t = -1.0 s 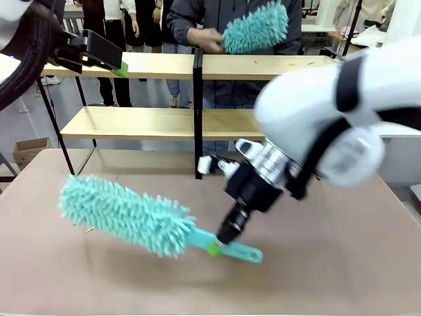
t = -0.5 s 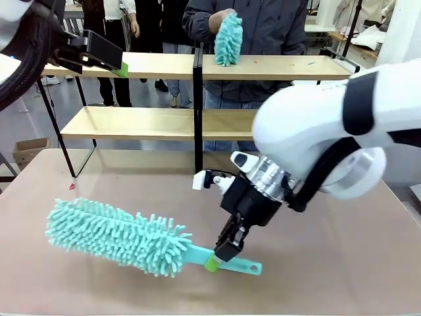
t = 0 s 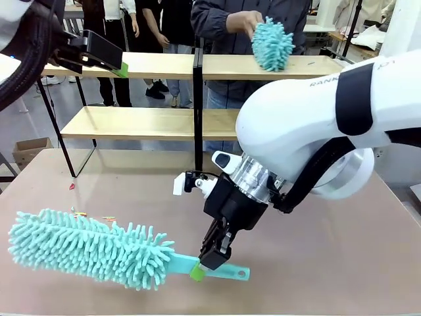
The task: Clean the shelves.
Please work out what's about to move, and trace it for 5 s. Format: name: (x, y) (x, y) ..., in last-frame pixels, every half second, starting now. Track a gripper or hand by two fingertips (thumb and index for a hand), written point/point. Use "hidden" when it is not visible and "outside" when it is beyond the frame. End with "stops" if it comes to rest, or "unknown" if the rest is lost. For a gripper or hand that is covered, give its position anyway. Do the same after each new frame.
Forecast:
turquoise microfiber duster with flat handle: (121, 255) (177, 225) (204, 215) (211, 231) (252, 241) (297, 248) (342, 254) hidden hidden hidden hidden
turquoise microfiber duster: (269, 41) (290, 43) (309, 46) (319, 48) (323, 44) (325, 32) (327, 20) (264, 78) (201, 136) hidden hidden
small colorful scraps: (303, 64) hidden hidden hidden hidden hidden (328, 165) stops
hand on the left: (253, 34)/(261, 24) (271, 37)/(279, 27) (285, 40)/(294, 29) (293, 42)/(302, 30) (295, 40)/(303, 31) (295, 32)/(298, 33) (295, 24)/(293, 34) (245, 79)/(243, 86) (195, 133)/(193, 137) (183, 145)/(179, 150) (180, 143)/(177, 150)
robot's right gripper: (194, 274)/(193, 278) (231, 267)/(231, 271) (263, 245)/(263, 248) (268, 254)/(268, 256) (331, 256)/(332, 258) (404, 260)/(406, 263) outside outside outside outside outside

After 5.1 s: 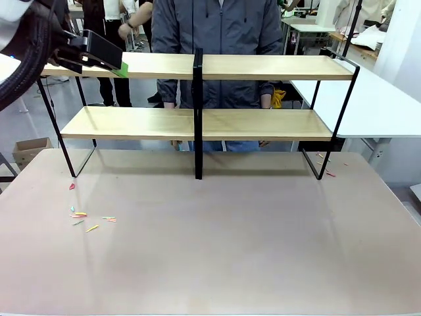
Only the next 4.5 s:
turquoise microfiber duster with flat handle: hidden hidden hidden (329, 190) (306, 207) (278, 228) (268, 238) (269, 241) stops
turquoise microfiber duster: hidden (189, 148) (195, 148) (201, 148) stops
hand on the left: (180, 143)/(177, 149) (187, 142)/(185, 146) outside outside outside outside outside outside outside outside
hand on the right: (259, 141)/(261, 146) (259, 134)/(262, 140) (265, 134)/(266, 140) (270, 134)/(271, 140) (270, 135)/(270, 141) (269, 136)/(268, 142) (269, 137)/(268, 143) (269, 136)/(267, 142) (268, 135)/(267, 141) (266, 134)/(267, 140)
robot's left gripper: (123, 71)/(82, 66) (123, 71)/(82, 66) (123, 72)/(82, 66) (119, 129)/(90, 134) outside/(18, 134) outside/(17, 147) outside/(12, 144) stops
robot's right gripper: outside outside outside (411, 225)/(415, 228) (325, 231)/(326, 234) (316, 240)/(317, 243) (350, 204)/(360, 222) (417, 211)/outside outside outside

